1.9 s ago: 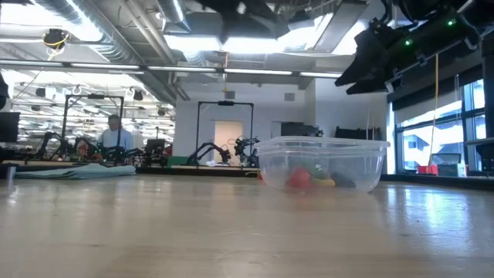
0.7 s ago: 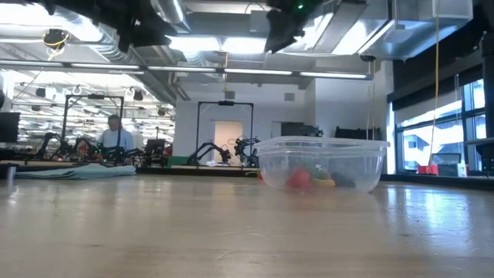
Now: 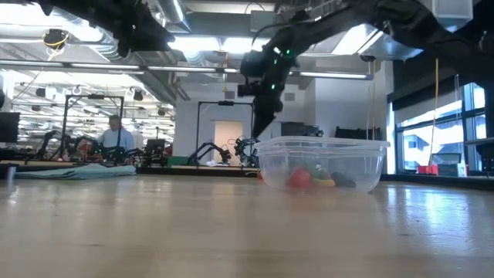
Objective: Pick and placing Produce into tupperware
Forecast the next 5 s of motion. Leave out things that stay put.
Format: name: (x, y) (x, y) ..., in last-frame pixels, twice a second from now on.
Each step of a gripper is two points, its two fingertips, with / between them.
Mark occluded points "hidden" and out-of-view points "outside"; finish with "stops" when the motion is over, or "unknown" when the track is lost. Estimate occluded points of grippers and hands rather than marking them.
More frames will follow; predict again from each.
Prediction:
small red toy produce: (262, 176) (262, 176) (262, 176) (262, 176) (264, 176) (264, 176) (264, 175) (265, 175) (271, 137) (277, 100) (298, 143)
robot's right gripper: (254, 135)/(253, 134) (253, 162)/(253, 161) (255, 170)/(257, 170) (261, 171)/(263, 171) (268, 173)/(267, 171) (263, 172)/(258, 169) (263, 179)/(256, 176) (264, 180)/(259, 178) (262, 152)/(260, 151) (280, 100)/(279, 103) (298, 129)/(296, 132)

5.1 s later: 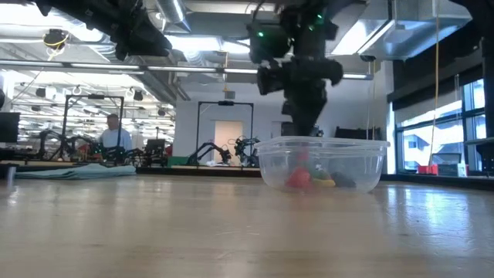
small red toy produce: (303, 156) (295, 181) stops
robot's left gripper: (169, 53)/(172, 47) (169, 53)/(172, 46) (157, 29)/(159, 21) (149, 18)/(151, 11) (140, 23)/(142, 18) (126, 33)/(127, 27) (128, 42)/(129, 36) (136, 64)/(138, 59) (137, 84)/(139, 80) stops
robot's right gripper: (301, 141)/(300, 142) (300, 125)/(299, 126) (301, 27)/(301, 27) (331, 48)/(332, 48) (361, 67)/(361, 68) (373, 73)/(374, 74) (379, 77)/(379, 78) (375, 91)/(375, 91) (376, 109)/(377, 110) stops

